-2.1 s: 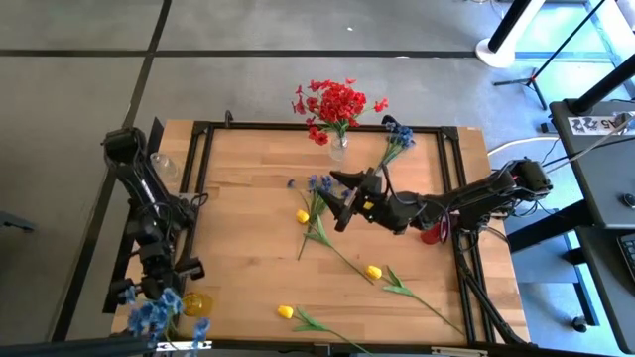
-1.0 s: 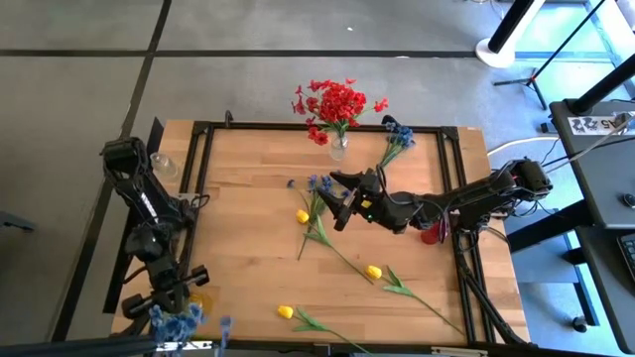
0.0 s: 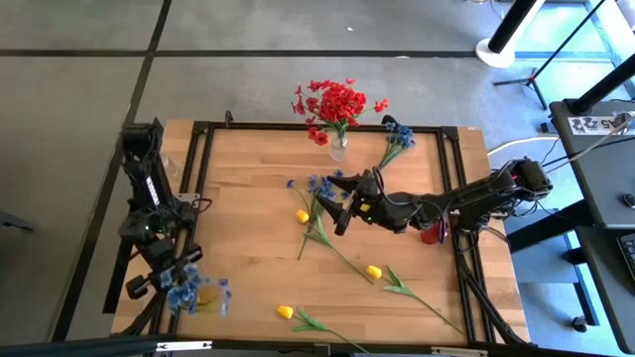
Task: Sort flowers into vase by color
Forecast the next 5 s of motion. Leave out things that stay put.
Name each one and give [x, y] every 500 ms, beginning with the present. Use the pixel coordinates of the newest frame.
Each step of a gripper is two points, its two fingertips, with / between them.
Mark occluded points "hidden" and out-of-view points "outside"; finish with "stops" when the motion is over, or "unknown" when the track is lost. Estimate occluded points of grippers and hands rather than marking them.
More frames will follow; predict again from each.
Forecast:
blue flower bunch: [190, 295] [189, 295] [187, 295] [180, 309] [172, 316] stops
robot's left gripper: [188, 291]/[180, 297] [187, 279]/[181, 286] [190, 282]/[183, 288] [193, 293]/[184, 298] [190, 299]/[180, 307] [195, 291]/[183, 301] [217, 271]/[208, 282] [239, 232]/[235, 244] [229, 242]/[229, 254] [189, 264]/[196, 273] [186, 268]/[195, 277]
robot's right gripper: [316, 196]/[327, 178] [314, 199]/[325, 180] [314, 213]/[322, 192] [313, 211]/[321, 190] [314, 206]/[323, 186] [313, 201]/[323, 181] [314, 205]/[323, 184] [316, 210]/[325, 189] [313, 224]/[320, 204] [313, 228]/[319, 207] [324, 230]/[328, 209]

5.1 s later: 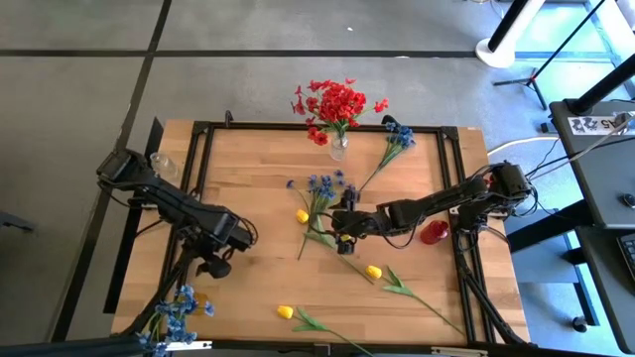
blue flower bunch: [175, 318] [175, 318] [175, 318] [175, 318] [175, 320] [176, 330] [176, 333] [179, 334] [183, 335] [189, 333] [203, 323]
yellow glass vase: [195, 304] [195, 304] [195, 304] [195, 304] [195, 305] [195, 310] [195, 312] [199, 313] [203, 313] [208, 311] [216, 302]
robot's left gripper: [188, 266]/[196, 275] [206, 258]/[214, 266] [215, 265]/[221, 269] [194, 279]/[212, 290] [181, 296]/[203, 307] [181, 308]/[204, 317] [176, 314]/[200, 323] [177, 316]/[201, 324] [180, 317]/[201, 323] [198, 312]/[218, 317] [220, 297]/[243, 299]
robot's right gripper: [326, 231]/[329, 210] [327, 239]/[327, 218] [327, 240]/[327, 218] [327, 240]/[327, 218] [327, 240]/[327, 219] [328, 242]/[327, 220] [328, 242]/[327, 220] [330, 242]/[329, 221] [338, 235]/[338, 214] [346, 230]/[346, 209] [348, 230]/[348, 209]

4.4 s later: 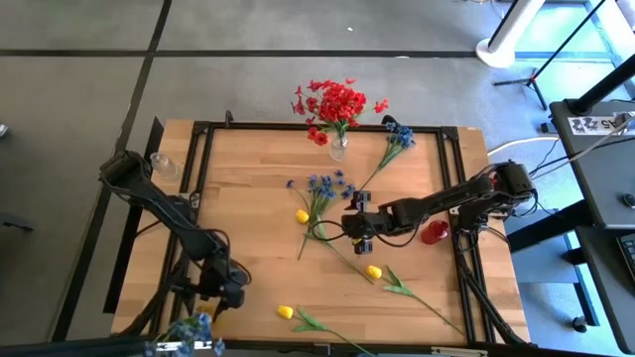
blue flower bunch: [187, 335] [201, 325] [215, 315] [222, 309] stops
blue flower bunch: [316, 203] [316, 203] [316, 203] [316, 203] [316, 203] [316, 203] [316, 203] [317, 203] [318, 197] [305, 182] [271, 199]
yellow glass vase: [206, 313] [214, 304] [222, 295] [226, 290] stops
yellow tulip: [326, 241] [326, 241] [326, 241] [326, 241] [326, 241] [326, 241] [326, 241] [327, 241] [322, 240] [288, 228] [254, 235]
robot's left gripper: [193, 314]/[214, 319] [217, 301]/[239, 304] [225, 292]/[247, 296] [229, 276]/[248, 283] [274, 223]/[285, 235] [302, 191]/[312, 204] [315, 196]/[328, 205] [310, 200]/[322, 207] [322, 192]/[323, 192] [295, 177]/[295, 177] [263, 205]/[263, 205]
robot's right gripper: [346, 231]/[346, 210] [347, 230]/[347, 209] [348, 230]/[348, 209] [349, 235]/[348, 214] [347, 242]/[347, 221] [340, 237]/[343, 216] [357, 221]/[361, 200] [351, 222]/[356, 201] [353, 222]/[357, 201] [352, 220]/[357, 199] [331, 234]/[335, 211]

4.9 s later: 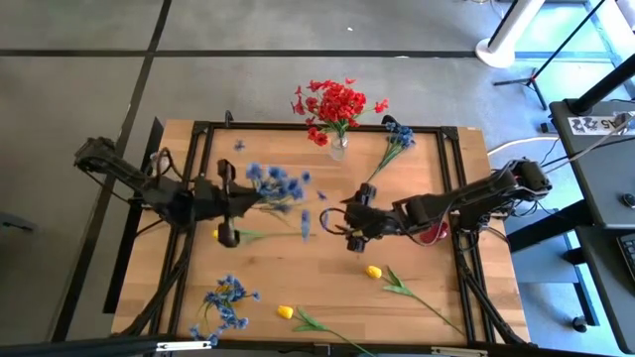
blue flower bunch: [279, 193] [240, 221] [201, 248] [207, 273] [214, 296] [219, 296] [222, 298] [223, 293] [224, 287] stops
robot's left gripper: [265, 192]/[265, 192] [229, 233]/[229, 233] [203, 242]/[203, 242] [202, 271]/[202, 271] [210, 291]/[210, 291] [214, 291]/[214, 291] [223, 292]/[223, 292] [219, 291]/[218, 293] [218, 275]/[215, 283] [202, 269]/[197, 283] [199, 273]/[193, 287]
robot's right gripper: [335, 227]/[340, 205] [324, 259]/[329, 236] [306, 266]/[312, 243] [304, 242]/[314, 223] [303, 236]/[314, 218] [303, 236]/[314, 219] [303, 236]/[314, 219] [303, 237]/[314, 220] [303, 237]/[314, 221] [303, 241]/[313, 222] [329, 190]/[347, 184]

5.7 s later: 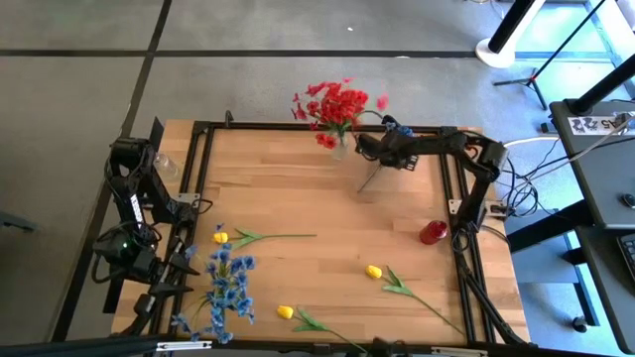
blue flower bunch: [391, 151] [381, 164] [372, 177] [362, 190] [323, 197] [286, 202] [260, 199] [253, 196] [255, 192] [220, 196] [166, 216]
robot's left gripper: [198, 276]/[192, 289] [212, 269]/[207, 283] [202, 254]/[197, 267] [145, 289]/[131, 302] [211, 207]/[210, 223] [255, 197]/[252, 211] [263, 200]/[255, 212] [271, 200]/[264, 212] [277, 197]/[274, 204] [245, 201]/[244, 201] [165, 226]/[164, 227]
robot's right gripper: [383, 151]/[399, 157] [389, 157]/[394, 159] [386, 161]/[389, 161] [361, 197]/[362, 196] [312, 214]/[312, 213] [297, 210]/[297, 209] [268, 209]/[268, 209] [265, 200]/[265, 199] [263, 200]/[265, 193] [266, 230]/[271, 208] [272, 231]/[279, 209]

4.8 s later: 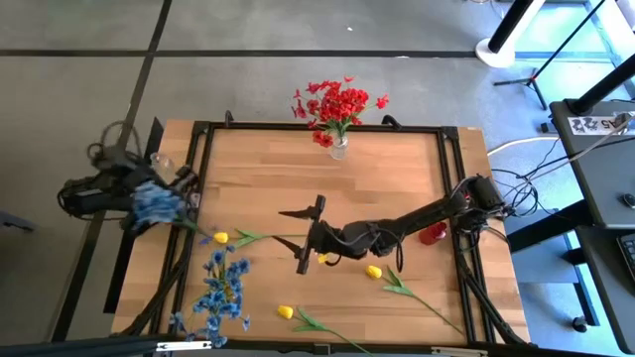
blue flower bunch: [166, 209] [166, 225] [158, 234] [162, 243] [166, 252] [171, 261] [182, 265] [192, 270] [203, 275] [186, 273] [187, 269]
robot's left gripper: [184, 221]/[183, 222] [173, 238]/[173, 238] [164, 247]/[163, 247] [165, 253]/[164, 253] [174, 265]/[173, 265] [181, 274]/[180, 274] [178, 281]/[177, 282] [194, 294]/[193, 294] [217, 287]/[210, 291] [197, 285]/[184, 290] [203, 278]/[192, 283]
robot's right gripper: [272, 234]/[279, 212] [274, 223]/[284, 202] [274, 224]/[284, 203] [275, 223]/[285, 202] [275, 220]/[285, 200] [275, 215]/[285, 196] [274, 210]/[284, 191] [274, 209]/[283, 190] [274, 211]/[283, 192] [272, 225]/[277, 205] [269, 234]/[273, 217]

